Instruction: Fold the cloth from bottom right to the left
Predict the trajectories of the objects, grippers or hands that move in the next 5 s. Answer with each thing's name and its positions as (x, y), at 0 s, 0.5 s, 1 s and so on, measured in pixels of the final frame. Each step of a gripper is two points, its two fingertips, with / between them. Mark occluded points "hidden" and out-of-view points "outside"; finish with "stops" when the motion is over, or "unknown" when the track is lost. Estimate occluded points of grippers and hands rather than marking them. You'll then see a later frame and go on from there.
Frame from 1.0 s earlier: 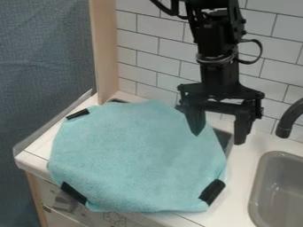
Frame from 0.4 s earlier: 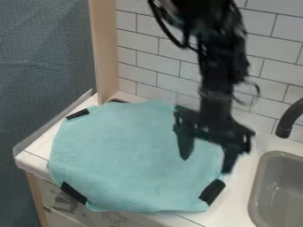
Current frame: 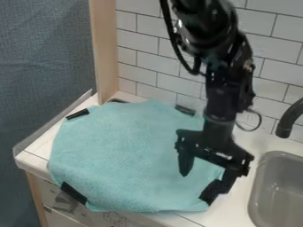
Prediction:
light blue cloth: (136, 157) (136, 157) (136, 157) (138, 158) (137, 157) (136, 157) (134, 156) (131, 154) (127, 151) (125, 149) (125, 149)
black robot gripper: (184, 176)/(223, 192) (189, 186)/(226, 203) (195, 193)/(225, 207) (203, 194)/(216, 200) (205, 183)/(214, 188) (206, 169)/(214, 174) (198, 158)/(206, 163) (176, 151)/(183, 155) (154, 144)/(161, 147) (135, 137)/(145, 141) (126, 128)/(153, 140)

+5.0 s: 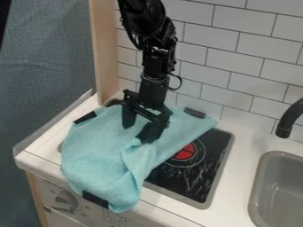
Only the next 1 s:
black robot gripper: (126, 128)/(153, 140) (134, 111)/(161, 123) (132, 104)/(159, 115)

